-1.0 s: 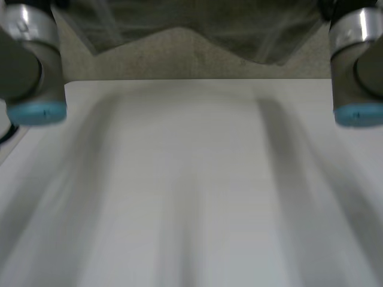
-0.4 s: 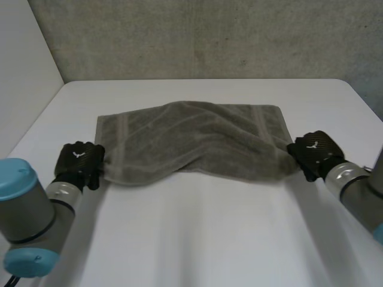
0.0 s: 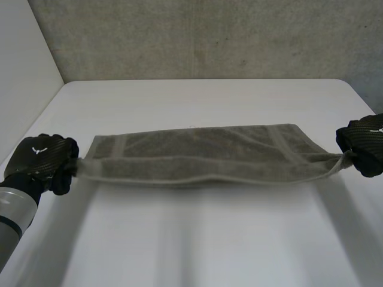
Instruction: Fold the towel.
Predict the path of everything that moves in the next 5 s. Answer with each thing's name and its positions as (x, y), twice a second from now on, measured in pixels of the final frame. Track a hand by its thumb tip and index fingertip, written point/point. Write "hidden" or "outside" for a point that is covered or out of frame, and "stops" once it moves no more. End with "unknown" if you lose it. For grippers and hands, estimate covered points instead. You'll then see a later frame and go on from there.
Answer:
gray towel: (206, 155) (206, 158) (205, 156) (205, 155) (205, 155) (205, 155) (207, 155) (215, 156) (224, 159) (226, 160) (210, 161)
left robot hand: (75, 169)/(76, 160) (84, 160)/(86, 135) (90, 153)/(92, 110) (91, 162)/(93, 111) (94, 172)/(96, 120) (98, 176)/(98, 123) (99, 176)/(99, 123) (101, 173)/(101, 118) (103, 167)/(104, 109) (110, 164)/(111, 104) (127, 165)/(129, 106)
right robot hand: (352, 159)/(346, 151) (335, 152)/(327, 131) (316, 147)/(305, 111) (322, 159)/(310, 123) (348, 166)/(340, 143) (330, 173)/(323, 154) (324, 169)/(321, 157) (340, 159)/(338, 150) (360, 148)/(357, 140) (360, 146)/(355, 135) (311, 165)/(300, 146)

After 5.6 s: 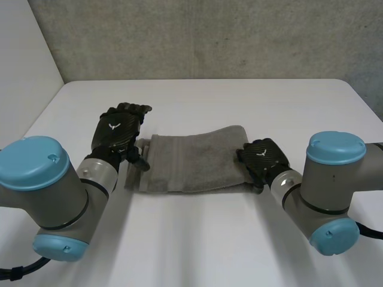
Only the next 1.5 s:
gray towel: (193, 161) (195, 167) (198, 172) (200, 178)
left robot hand: (147, 167)/(150, 109) (156, 169)/(161, 109) (165, 170)/(171, 110) (174, 172)/(182, 110)
right robot hand: (256, 187)/(239, 159) (244, 187)/(225, 151) (233, 187)/(211, 144) (221, 187)/(196, 136)

